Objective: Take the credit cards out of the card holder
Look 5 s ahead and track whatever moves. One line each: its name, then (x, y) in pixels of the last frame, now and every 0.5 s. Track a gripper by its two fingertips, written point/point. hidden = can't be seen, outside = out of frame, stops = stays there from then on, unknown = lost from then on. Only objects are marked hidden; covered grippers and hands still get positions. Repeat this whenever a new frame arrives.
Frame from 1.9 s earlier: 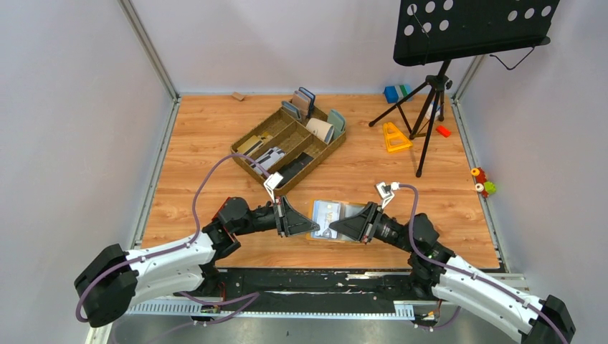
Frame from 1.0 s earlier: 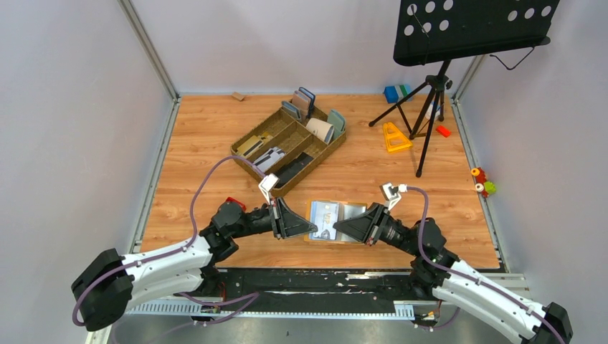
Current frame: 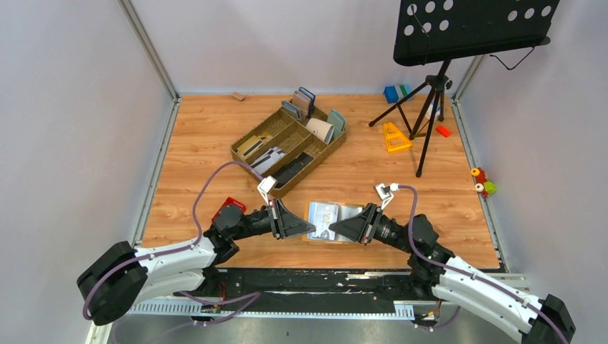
tan card holder: (334, 222) (326, 217) (310, 228) (296, 230) (288, 228) (284, 226) (276, 225) stops
silver credit card: (323, 221) (333, 217) (332, 206) (316, 180) (299, 165) (286, 164) (265, 144) (262, 143) (265, 151) (266, 156) (269, 159)
robot's left gripper: (314, 225)/(314, 225) (309, 221)/(309, 221) (294, 228)/(294, 228) (280, 234)/(280, 234) (272, 231)/(272, 231) (269, 233)/(269, 233) (262, 233)/(262, 233) stops
robot's right gripper: (330, 226)/(330, 226) (337, 222)/(337, 222) (340, 215)/(340, 215) (318, 181)/(318, 182) (299, 166)/(300, 167) (286, 164)/(286, 164) (268, 147)/(269, 148) (262, 142)/(263, 143) (264, 156)/(267, 159) (266, 154)/(274, 160) (280, 164)/(297, 169)

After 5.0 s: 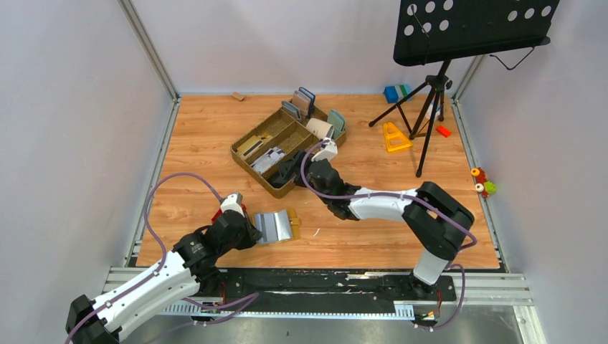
tan card holder: (275, 226) (279, 229) (282, 233) (289, 235) (298, 235) (301, 234) (302, 234) (304, 234) (306, 235) stops
robot's left gripper: (260, 234)/(260, 234) (263, 235)/(263, 235) (267, 238)/(267, 238) (274, 238)/(274, 238) (284, 236)/(284, 236) (289, 235)/(289, 235) (288, 236)/(288, 236) (291, 235)/(292, 235) (297, 233)/(297, 233) stops
robot's right gripper: (279, 163)/(295, 168) (285, 186)/(308, 184) (295, 207)/(316, 201) (300, 212)/(318, 204) (307, 218)/(319, 212) (310, 226)/(317, 223) (310, 242)/(311, 241) (306, 241)/(307, 241) (306, 241)/(306, 241) (306, 241)/(306, 241) (311, 242)/(312, 242)

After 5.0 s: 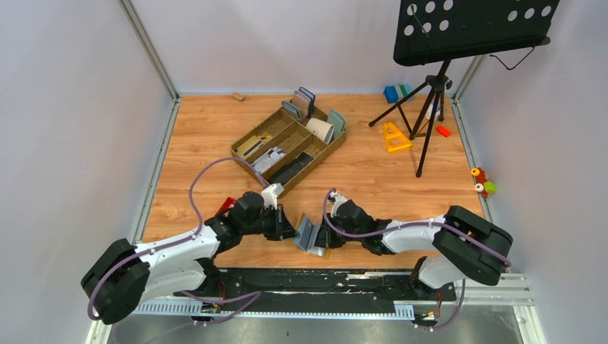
tan card holder: (311, 236) (311, 236) (311, 236) (310, 236) (311, 230) (312, 225) (313, 221) (314, 220) (311, 220) (304, 221) (302, 222)
silver credit card: (318, 240) (317, 240) (319, 240) (319, 240) (321, 233) (321, 227) (321, 223) (324, 222) (323, 220) (313, 220) (313, 221)
black credit card: (306, 234) (305, 234) (305, 234) (302, 234) (303, 227) (303, 223) (303, 219) (304, 218) (303, 218) (294, 220) (292, 222)
robot's left gripper: (299, 234)/(299, 234) (296, 234)/(296, 234) (296, 234)/(296, 234) (294, 233)/(303, 233) (302, 233)/(302, 233) (301, 225)/(301, 225) (302, 223)/(302, 223) (301, 222)/(301, 222) (279, 212)/(286, 212) (301, 220)/(305, 221) (305, 220)/(305, 220)
robot's right gripper: (312, 242)/(313, 242) (325, 237)/(328, 237) (321, 241)/(326, 241) (314, 243)/(318, 243) (316, 235)/(335, 234) (324, 232)/(338, 230) (324, 228)/(332, 227) (325, 230)/(325, 230) (324, 228)/(325, 228) (315, 228)/(316, 228) (315, 230)/(315, 230)

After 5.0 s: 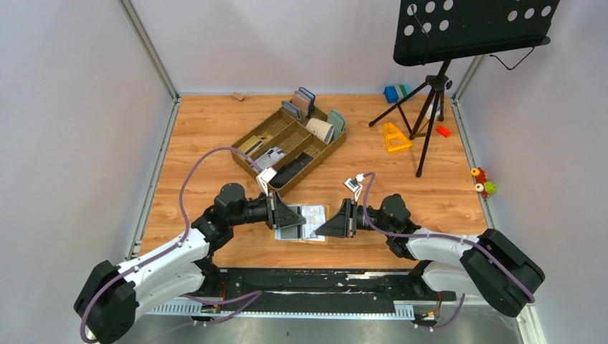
tan card holder: (302, 222) (305, 224) (306, 224) (306, 224) (321, 214) (332, 213) (336, 215) (336, 215) (335, 211) (329, 209) (322, 208)
silver credit card: (313, 221) (314, 223) (314, 223) (313, 223) (302, 215) (285, 197) hidden hidden hidden (269, 158) (269, 158)
black credit card: (292, 222) (293, 224) (293, 224) (294, 224) (309, 212) (323, 211) (326, 212) (327, 212) (326, 208) (317, 205) (310, 205)
robot's left gripper: (305, 220)/(305, 220) (304, 221)/(304, 221) (302, 222)/(302, 222) (306, 224)/(307, 224) (299, 217)/(299, 217) (273, 174)/(273, 174) (258, 155)/(258, 155) (265, 148)/(268, 151) (258, 155)/(280, 167) (285, 207)/(300, 211) (301, 203)/(304, 206)
robot's right gripper: (315, 230)/(315, 230) (317, 230)/(317, 230) (319, 230)/(320, 230) (318, 230)/(318, 230) (327, 224)/(327, 224) (339, 224)/(340, 224) (342, 224)/(343, 224) (342, 224)/(343, 224) (342, 221)/(343, 221) (336, 218)/(337, 218) (334, 217)/(333, 217)

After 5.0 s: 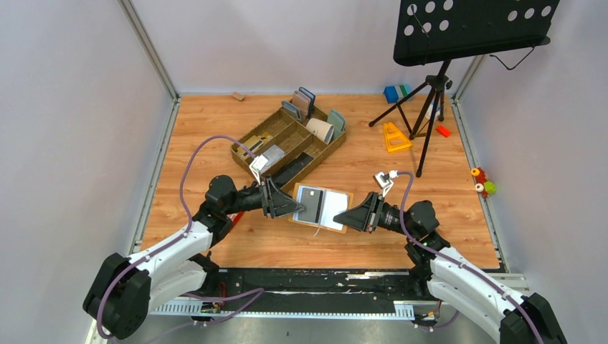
tan card holder: (321, 208) (318, 211) (310, 208) (310, 209) (313, 210) (315, 210) (301, 211) (270, 219) (265, 219) (273, 221) (286, 229)
black credit card: (310, 205) (309, 208) (300, 206) (303, 209) (306, 210) (315, 211) (325, 192) (310, 167) (295, 167) (288, 172) (293, 168)
robot's left gripper: (302, 203)/(303, 206) (301, 207)/(301, 207) (293, 206)/(293, 206) (296, 209)/(296, 209) (299, 210)/(299, 210) (299, 210)/(299, 210) (287, 208)/(287, 208) (252, 221)/(252, 221) (246, 219)/(246, 219) (257, 222)/(257, 222) (269, 227)/(269, 227)
robot's right gripper: (334, 217)/(333, 217) (334, 212)/(339, 212) (330, 212)/(336, 209) (310, 217)/(316, 216) (310, 216)/(312, 215) (317, 216)/(318, 216) (329, 203)/(330, 203) (313, 170)/(314, 171) (291, 172)/(291, 173) (282, 169)/(288, 174) (296, 181)/(310, 184)

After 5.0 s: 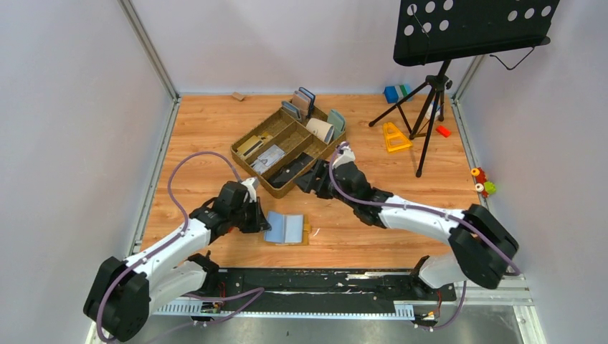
tan card holder: (286, 229) (293, 230) (297, 229) (306, 231) (311, 230) (306, 226) (300, 224) (301, 226) (302, 222) stops
robot's left gripper: (269, 227)/(269, 227) (277, 227)/(277, 227) (279, 228)/(279, 228) (303, 231)/(303, 231) (303, 229)/(315, 229) (289, 224)/(300, 224) (283, 221)/(285, 221) (290, 219)/(290, 219) (294, 226)/(294, 226) (291, 226)/(291, 226) (283, 217)/(283, 217)
robot's right gripper: (295, 180)/(310, 184) (306, 231)/(323, 231) (304, 240)/(312, 240) (307, 236)/(316, 235) (310, 234)/(324, 233) (301, 235)/(315, 233) (299, 237)/(309, 235) (296, 219)/(297, 219) (298, 219)/(299, 219) (306, 217)/(307, 217) (317, 195)/(318, 195)

